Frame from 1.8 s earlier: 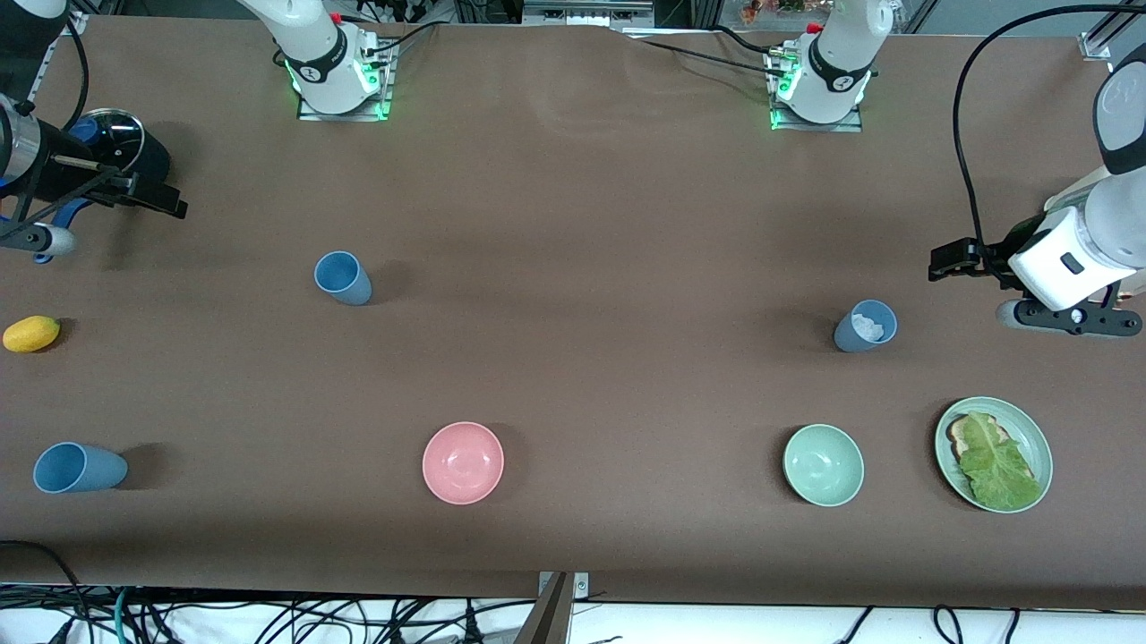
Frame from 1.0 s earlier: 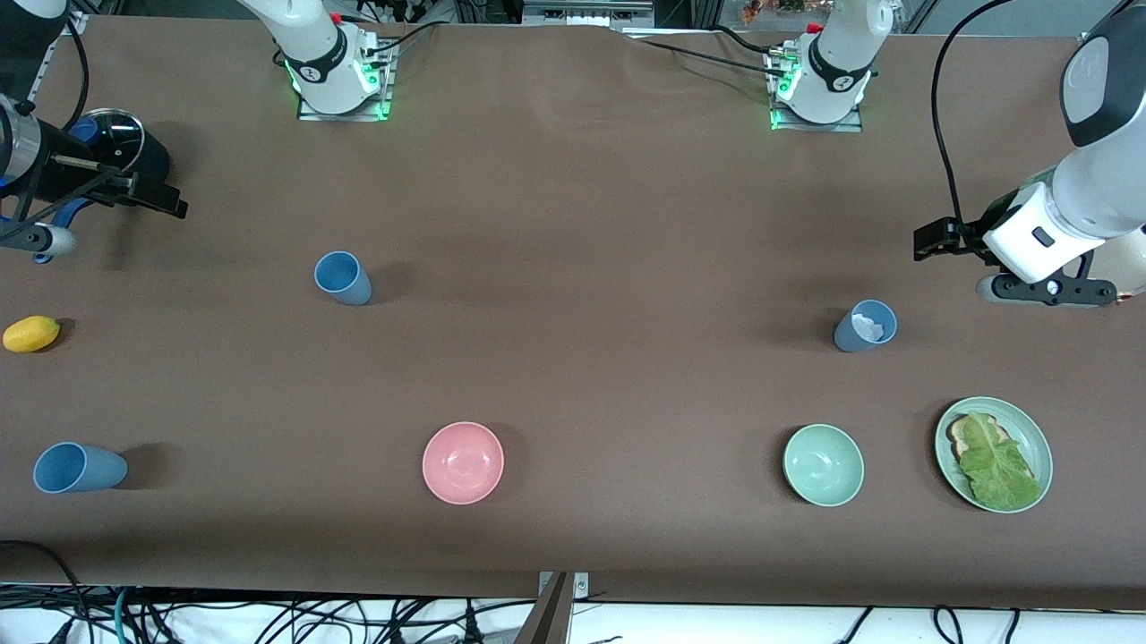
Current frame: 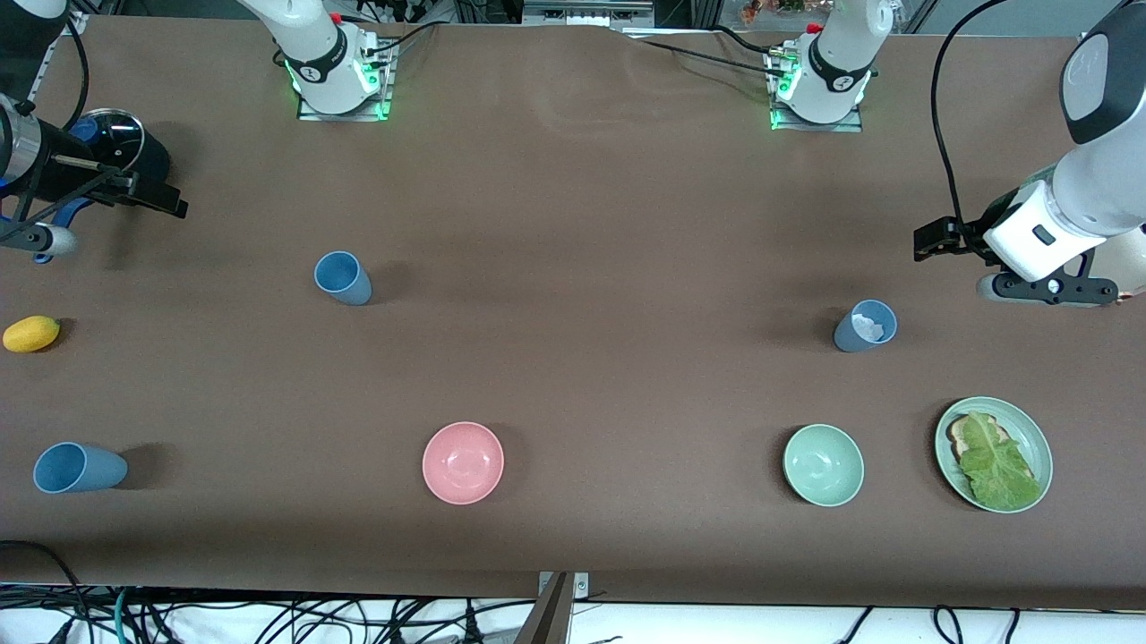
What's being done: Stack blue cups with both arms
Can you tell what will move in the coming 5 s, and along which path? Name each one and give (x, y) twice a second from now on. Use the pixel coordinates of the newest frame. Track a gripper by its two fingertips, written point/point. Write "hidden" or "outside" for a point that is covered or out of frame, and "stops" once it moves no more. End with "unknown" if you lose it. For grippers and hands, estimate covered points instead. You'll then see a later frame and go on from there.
blue cup with white interior patch: (865, 326) (865, 326) (865, 326) (865, 326) (865, 326) (865, 326) (865, 326) (865, 326) (854, 330) (774, 323) (635, 291)
robot's left gripper: (920, 253)/(986, 257) (920, 253)/(985, 257) (919, 253)/(984, 257) (917, 255)/(982, 259) (900, 273)/(962, 277) (856, 312)/(909, 318) (870, 321)/(919, 329) (879, 323)/(899, 326) (886, 328)/(887, 328) (804, 326)/(805, 326) (650, 286)/(651, 285)

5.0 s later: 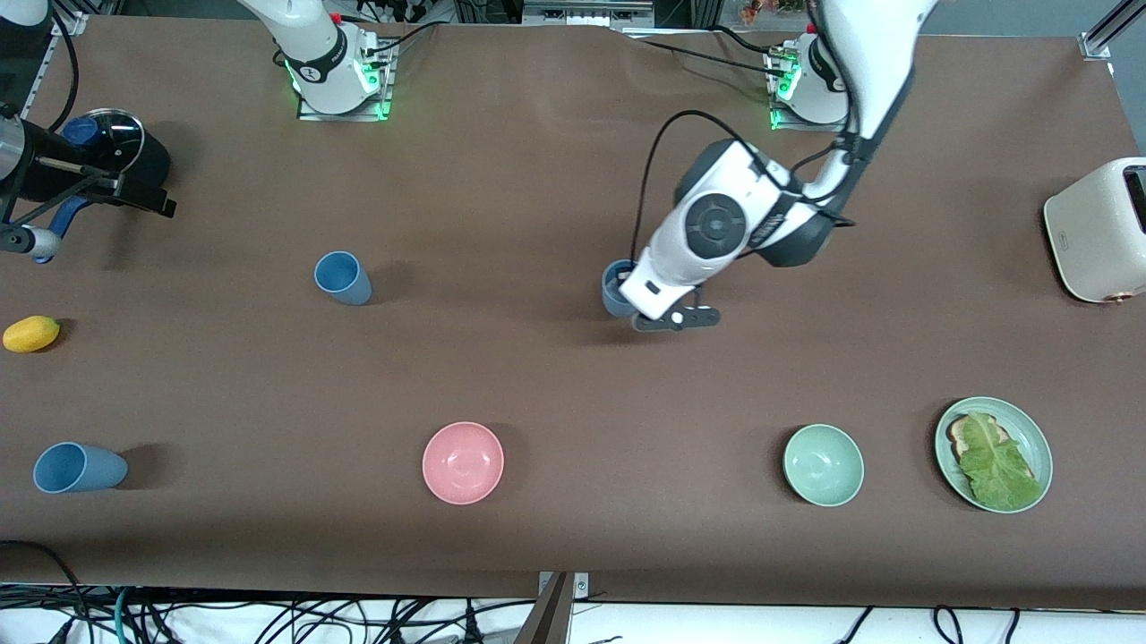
blue cup with white interior patch: (623, 288) (592, 284) stops
plain blue cup: (342, 277) (342, 277) (342, 277) (342, 277) (342, 277) (342, 277) (341, 278) (346, 280) (383, 274) (474, 252) (562, 253)
robot's left gripper: (643, 283)/(644, 283) (612, 281)/(613, 281) (591, 286)/(622, 284) (655, 287)/(711, 282) (804, 291)/(870, 296) (899, 264)/(972, 267) (907, 234)/(977, 234) (912, 230)/(980, 229) (913, 220)/(983, 220) (915, 219)/(985, 219) (921, 215)/(991, 215)
robot's right gripper: (108, 197)/(171, 210) (105, 198)/(167, 212) (119, 205)/(181, 217) (217, 272)/(274, 277) (274, 285)/(327, 278) (270, 278)/(318, 266) (285, 289)/(321, 280) (318, 284)/(323, 284) (332, 281)/(334, 280) (451, 249)/(453, 250) (536, 248)/(538, 248)

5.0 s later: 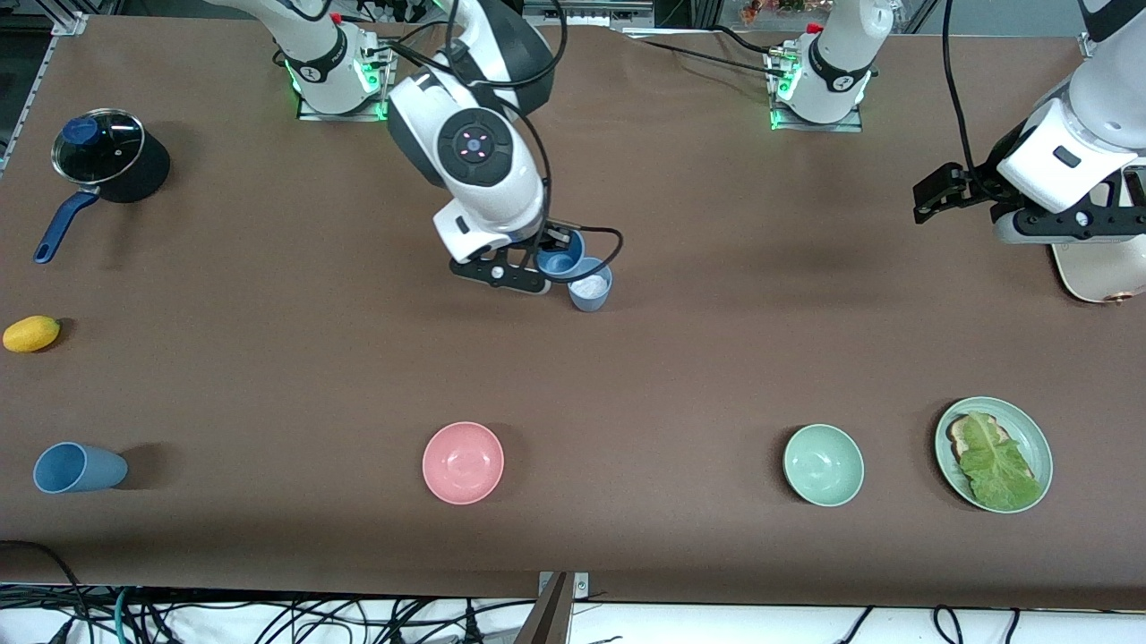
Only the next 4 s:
plain blue cup: (561, 252) (576, 256) (592, 260) (594, 269) stops
robot's right gripper: (532, 248)/(534, 248) (560, 249)/(562, 250) (569, 249)/(571, 250) (570, 252)/(572, 253) (558, 251)/(584, 260) (430, 265)/(486, 277) (208, 217)/(270, 222) (156, 181)/(225, 187) (151, 190)/(219, 198)

